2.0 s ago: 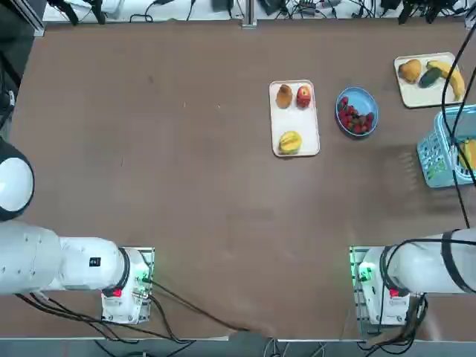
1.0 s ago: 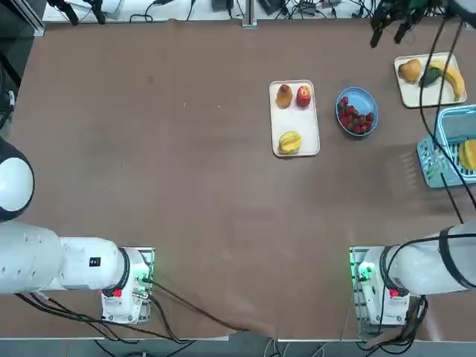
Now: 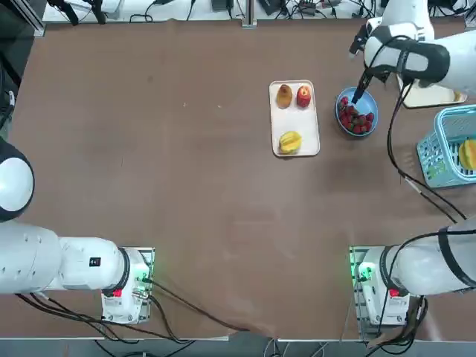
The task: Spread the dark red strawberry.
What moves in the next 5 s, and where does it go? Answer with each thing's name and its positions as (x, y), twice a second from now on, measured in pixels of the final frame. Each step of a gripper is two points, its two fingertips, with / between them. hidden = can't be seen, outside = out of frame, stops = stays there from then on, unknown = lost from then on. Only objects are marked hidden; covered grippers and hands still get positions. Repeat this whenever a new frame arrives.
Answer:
dark red strawberry: (355, 114) (355, 114) (355, 114) (355, 114) (355, 114) (355, 115) (355, 114) (355, 111) (357, 101) (364, 102) (367, 105)
right gripper: (354, 103)/(361, 91) (352, 112)/(358, 105) (352, 116)/(357, 110) (352, 118)/(356, 111) (353, 119)/(357, 112) (353, 120)/(357, 113) (353, 119)/(356, 112) (353, 115)/(357, 109) (356, 104)/(360, 99) (364, 102)/(367, 96) (368, 100)/(372, 94)

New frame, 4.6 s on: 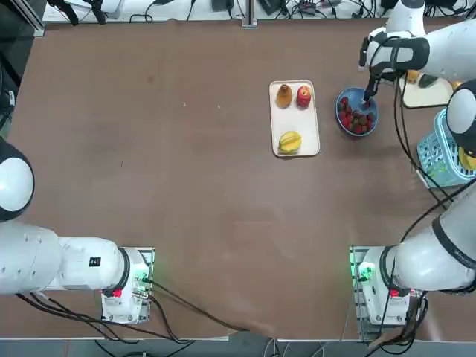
right gripper: (366, 102)/(370, 97) (368, 99)/(373, 93) (369, 104)/(373, 98) (367, 118)/(370, 112) (364, 126)/(366, 114) (364, 129)/(363, 112) (364, 131)/(361, 112) (364, 131)/(361, 113) (364, 129)/(361, 114) (365, 126)/(362, 118) (366, 121)/(363, 115)

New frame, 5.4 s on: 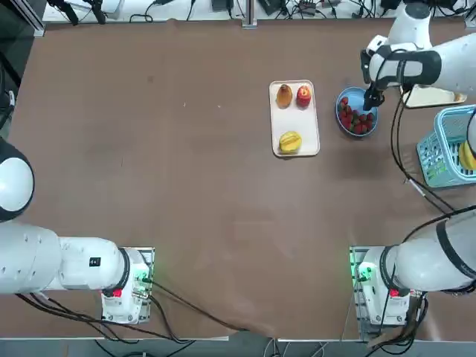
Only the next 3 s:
dark strawberry with green leaves: (367, 106) (364, 100) (356, 97) stops
right gripper: (368, 109)/(366, 105) (365, 103)/(362, 99) (358, 102)/(356, 98) (359, 103)/(357, 99) outside outside outside

